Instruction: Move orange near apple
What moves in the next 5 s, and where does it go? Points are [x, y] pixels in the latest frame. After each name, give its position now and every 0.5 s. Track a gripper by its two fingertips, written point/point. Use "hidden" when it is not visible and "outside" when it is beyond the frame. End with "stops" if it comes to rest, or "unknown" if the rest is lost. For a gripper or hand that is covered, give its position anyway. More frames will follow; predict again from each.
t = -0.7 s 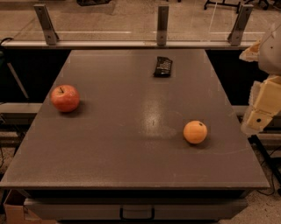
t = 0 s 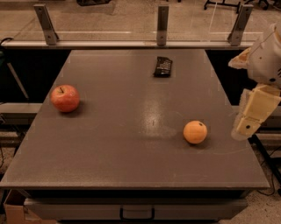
orange: [195, 132] [195, 132] [195, 132] [195, 132] [194, 129] [196, 116] [189, 107] [166, 107] [127, 106] [99, 103] [95, 101]
robot gripper: [236, 137]/[229, 64] [222, 143]/[215, 78] [207, 148]/[200, 92] [192, 149]/[188, 109] [186, 141]/[184, 116] [187, 126]/[186, 107] [180, 117]/[178, 98] [157, 117]/[155, 98] [118, 115]/[117, 97] [90, 113]/[89, 95] [86, 110]/[86, 93]

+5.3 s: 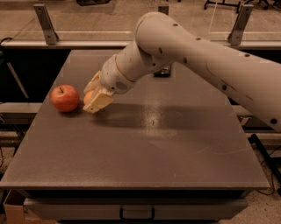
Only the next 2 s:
orange: [93, 100] [93, 101] hidden [92, 87] [87, 82]
robot gripper: [84, 109]/[84, 91] [85, 115]/[85, 81] [92, 118]/[94, 68] [104, 116]/[108, 61] [122, 113]/[127, 57]

